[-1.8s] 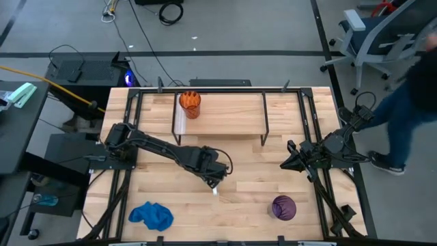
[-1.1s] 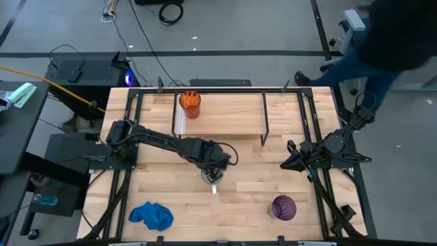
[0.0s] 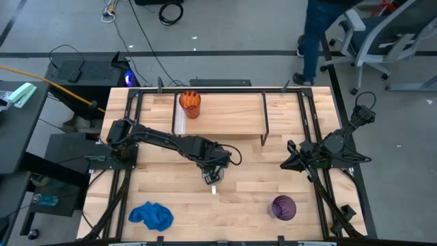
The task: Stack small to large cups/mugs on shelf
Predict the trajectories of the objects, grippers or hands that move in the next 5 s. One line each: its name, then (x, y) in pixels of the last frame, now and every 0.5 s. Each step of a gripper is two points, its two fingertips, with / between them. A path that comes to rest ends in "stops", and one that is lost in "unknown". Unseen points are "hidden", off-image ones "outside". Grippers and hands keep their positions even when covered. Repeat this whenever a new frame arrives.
yellow mug with white handle: (213, 178) (214, 178) (225, 170) (226, 141) (222, 119) (220, 113) (219, 114) (218, 113) (219, 111) (220, 110) (222, 109)
robot's left gripper: (209, 164)/(210, 166) (211, 165)/(212, 166) (222, 156)/(222, 157) (219, 126)/(220, 126) (216, 105)/(216, 106) (214, 101)/(214, 102) (213, 102)/(214, 102) (213, 101)/(213, 101) (213, 98)/(214, 99) (214, 98)/(215, 101) (216, 97)/(218, 99)

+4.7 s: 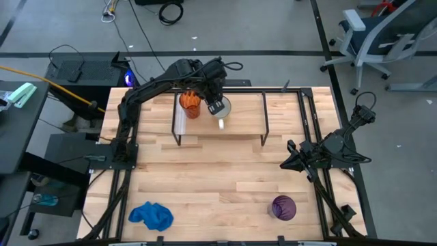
robot's left gripper: (215, 99)/(216, 100) (216, 96)/(218, 99) (218, 92)/(220, 95) (214, 88)/(217, 91) (204, 122)/(205, 124) (194, 143)/(194, 143) (210, 153)/(210, 153) (240, 146)/(240, 146) (241, 137)/(241, 137) (235, 139)/(235, 139) (238, 135)/(238, 136)

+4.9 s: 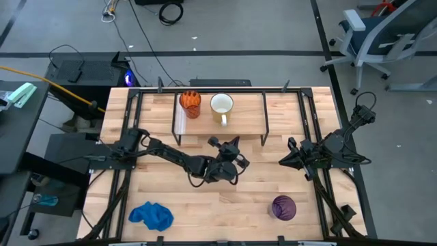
robot's left gripper: (238, 136)/(238, 136) (234, 132)/(234, 132) (231, 129)/(231, 129) (229, 127)/(229, 127) (227, 126)/(227, 126) (231, 124)/(231, 124) (228, 122)/(228, 122) (227, 122)/(227, 122) (228, 138)/(230, 139) (214, 164)/(215, 166) (204, 191)/(204, 191)

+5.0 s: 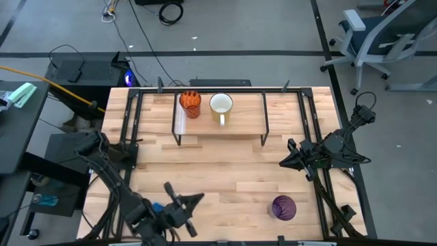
robot's left gripper: (204, 191)/(204, 191) (187, 173)/(187, 173) (184, 164)/(184, 165) (184, 169)/(184, 169) (187, 167)/(187, 167) stops
robot's right gripper: (280, 165)/(280, 164) (280, 165)/(280, 164) (280, 165)/(280, 164) (281, 163)/(280, 162) (290, 149)/(290, 147) (292, 179)/(292, 176) (293, 192)/(293, 189) (294, 197)/(295, 194) (290, 201)/(291, 197) stops

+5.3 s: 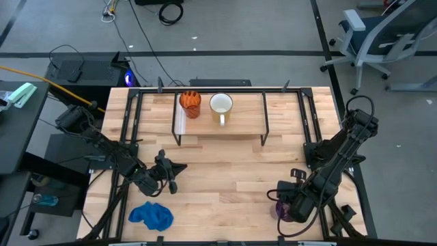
purple plastic tumbler: (285, 210) (279, 196) (268, 162) (260, 118) (260, 88) (250, 93) (259, 103) (259, 103) (256, 104) (254, 104) (252, 105)
robot's right gripper: (288, 199)/(288, 199) (282, 187)/(282, 187) (273, 152)/(273, 152) (269, 107)/(269, 107) (275, 79)/(275, 79) (260, 85)/(260, 85) (267, 94)/(267, 94) (267, 95)/(267, 95) (266, 96)/(266, 96) (265, 96)/(265, 96) (261, 97)/(261, 96)

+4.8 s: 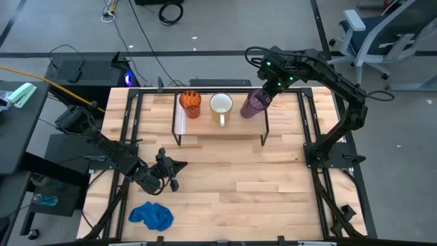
robot's right gripper: (263, 95)/(263, 95) (258, 99)/(259, 98) (259, 94)/(260, 93) (258, 94)/(259, 93) (257, 91)/(258, 90) (256, 91)/(257, 90) (262, 88)/(263, 87) (285, 107)/(285, 105) (294, 130)/(294, 128) (282, 179)/(282, 177) (289, 205)/(288, 203)

